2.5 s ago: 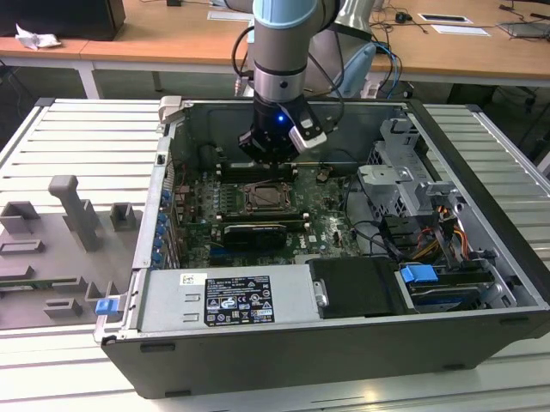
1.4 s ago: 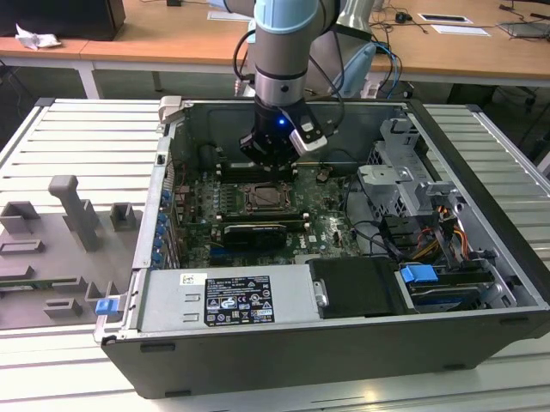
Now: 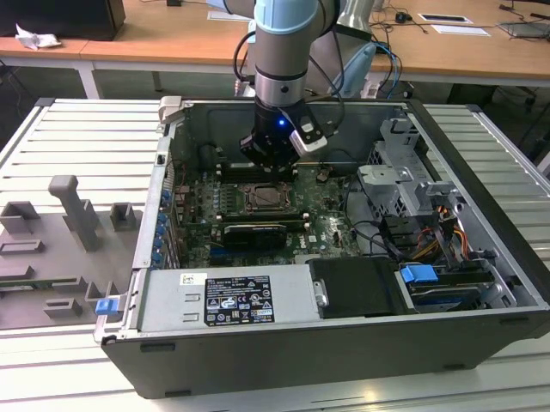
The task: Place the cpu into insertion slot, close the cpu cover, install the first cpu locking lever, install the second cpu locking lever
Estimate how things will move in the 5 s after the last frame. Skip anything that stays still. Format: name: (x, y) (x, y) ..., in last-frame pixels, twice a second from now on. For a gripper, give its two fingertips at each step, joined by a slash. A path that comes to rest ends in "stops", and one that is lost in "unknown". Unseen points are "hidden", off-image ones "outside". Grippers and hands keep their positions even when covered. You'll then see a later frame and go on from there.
gripper: (273, 183)/(273, 183) (273, 185)/(273, 185) (274, 183)/(273, 183) (274, 180)/(274, 180) (274, 181)/(274, 181) (275, 182)/(274, 182) (275, 178)/(275, 178) (276, 167)/(276, 167) (276, 169)/(276, 169) (277, 173)/(277, 173) (278, 175)/(277, 175)

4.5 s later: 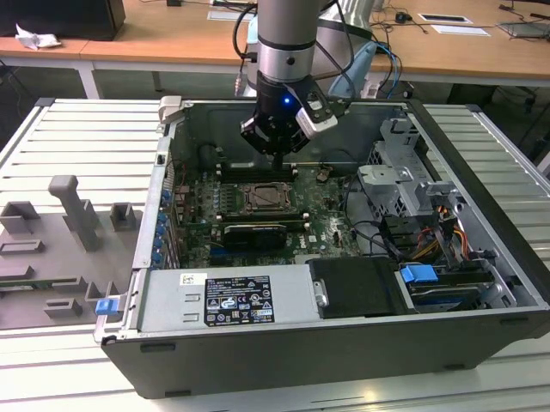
gripper: (277, 173)/(277, 173) (278, 175)/(277, 175) (278, 180)/(278, 180) (279, 187)/(279, 187) (280, 192)/(279, 192) (280, 197)/(280, 197) (280, 199)/(280, 199) (274, 201)/(274, 201) (270, 203)/(270, 203) (260, 204)/(260, 204) (259, 208)/(258, 208)

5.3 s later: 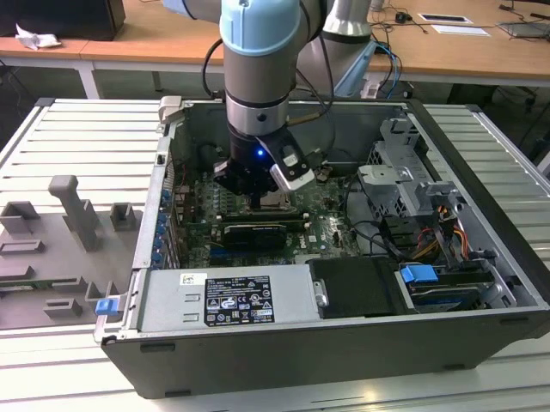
gripper: (255, 209)/(255, 209) (253, 210)/(252, 210) (252, 212)/(252, 212) (251, 210)/(250, 210) (251, 212)/(250, 212) (250, 211)/(250, 211) (251, 207)/(250, 207) (255, 206)/(255, 206) (254, 208)/(254, 208) (249, 212)/(248, 212) (246, 215)/(245, 215)

